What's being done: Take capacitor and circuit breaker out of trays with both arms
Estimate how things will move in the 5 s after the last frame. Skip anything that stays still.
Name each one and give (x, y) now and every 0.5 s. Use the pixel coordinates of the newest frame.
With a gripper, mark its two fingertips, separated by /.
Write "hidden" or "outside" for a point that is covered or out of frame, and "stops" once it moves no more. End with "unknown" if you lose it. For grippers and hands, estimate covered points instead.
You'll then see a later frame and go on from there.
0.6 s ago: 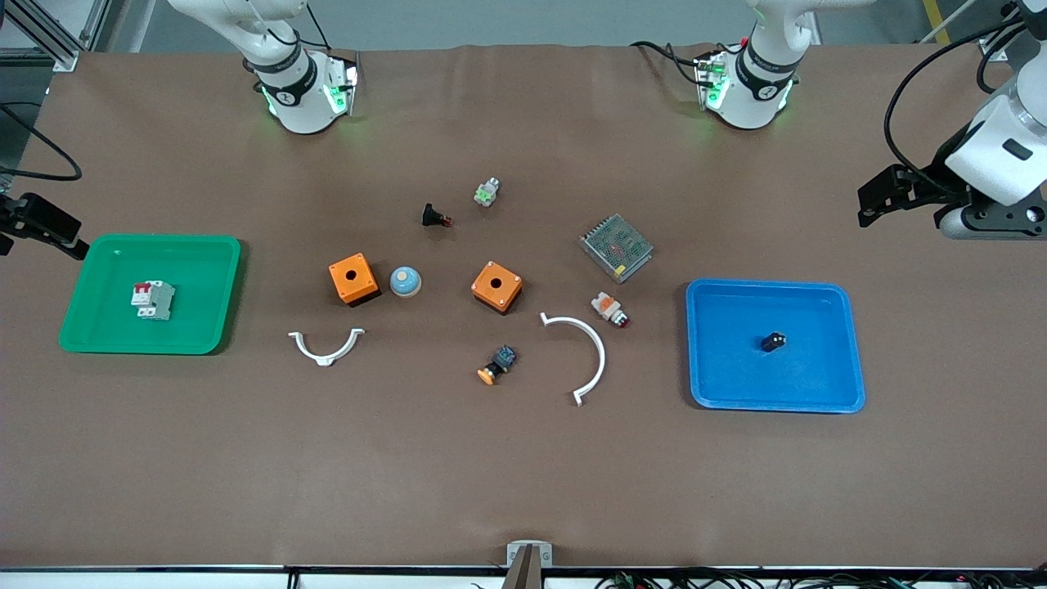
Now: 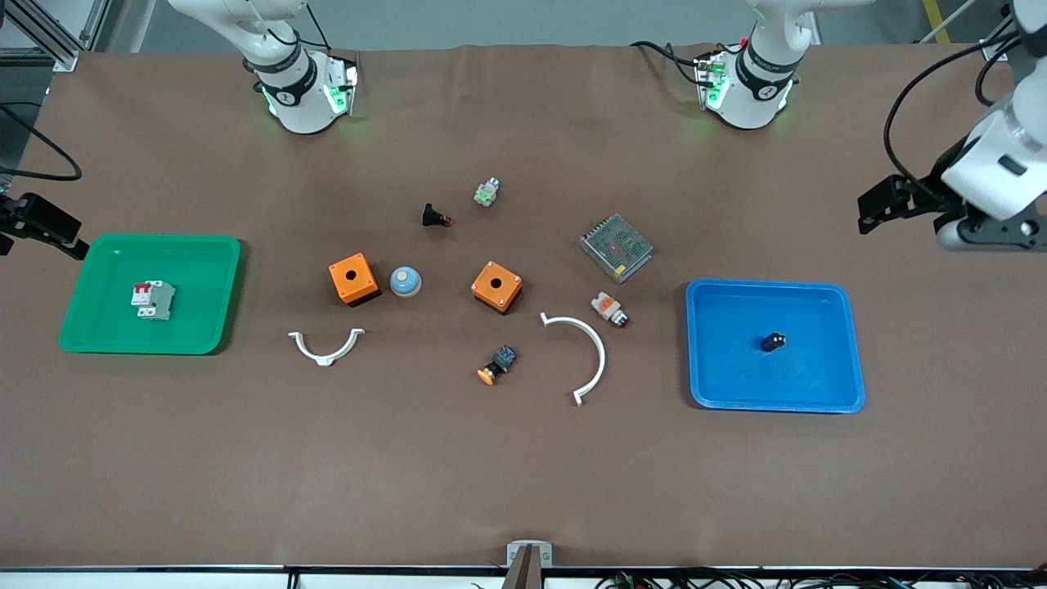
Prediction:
small black capacitor: (772, 342) (772, 342) (772, 342) (772, 342) (772, 342) (772, 342) (766, 341) (697, 323) hidden hidden hidden
white and red circuit breaker: (152, 299) (152, 299) (152, 299) (152, 299) (152, 299) (152, 299) (152, 299) (154, 299) (152, 300) (166, 282) (235, 274)
robot's left gripper: (863, 229)/(932, 230) (816, 293)/(872, 294) (766, 326)/(807, 327) (755, 333)/(787, 334) (756, 339)/(782, 340) (766, 342)/(783, 342) (768, 351)/(785, 352) (697, 333)/(714, 335) (621, 305)/(637, 306) (614, 304)/(630, 302) (587, 291)/(602, 289)
robot's right gripper: (12, 249)/(82, 254) (16, 248)/(86, 253) (37, 254)/(104, 259) (83, 284)/(135, 287) (97, 294)/(143, 294) (100, 299)/(143, 298) (118, 302)/(159, 301) (135, 297)/(161, 296) (140, 296)/(157, 295) (139, 281)/(159, 280) (220, 259)/(241, 258)

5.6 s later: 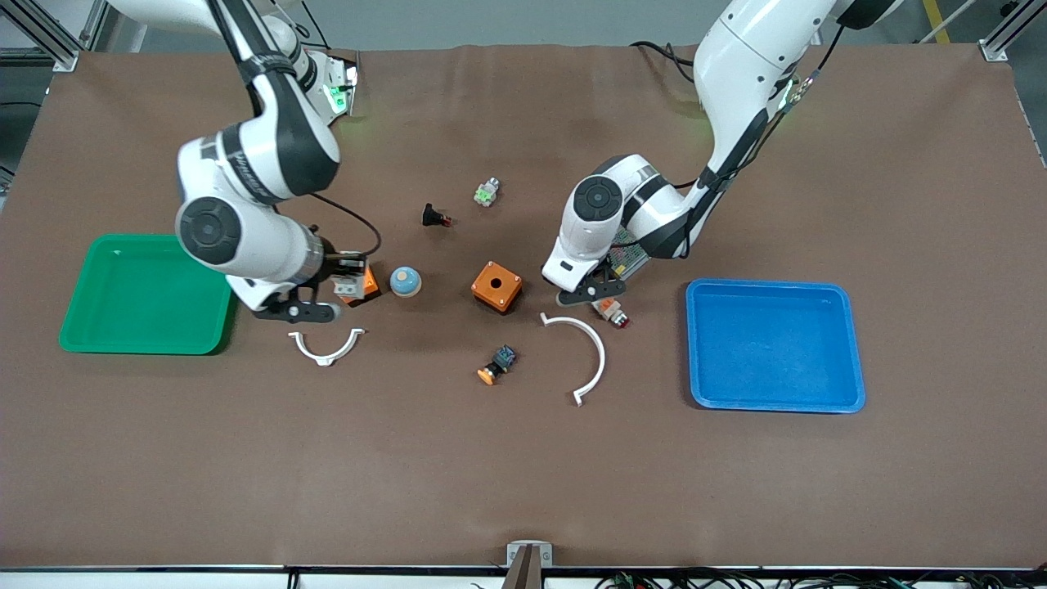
white and red circuit breaker: (348, 283) (403, 302) (417, 312) stops
robot's left gripper: (563, 284)/(577, 281) (553, 293)/(589, 285) (624, 325)/(675, 311) (779, 336)/(842, 330) (849, 297)/(922, 294) (868, 266)/(940, 263) (871, 232)/(941, 229) (864, 219)/(933, 216) (858, 219)/(926, 215) (855, 216)/(922, 212) (843, 204)/(910, 199)
robot's right gripper: (334, 269)/(355, 270) (394, 293)/(413, 294) (409, 309)/(426, 310) (405, 307)/(430, 310) (342, 266)/(389, 271) (220, 255)/(269, 260) (125, 225)/(180, 228) (61, 213)/(122, 219) (54, 215)/(116, 220) (47, 218)/(110, 224) (49, 224)/(112, 229)

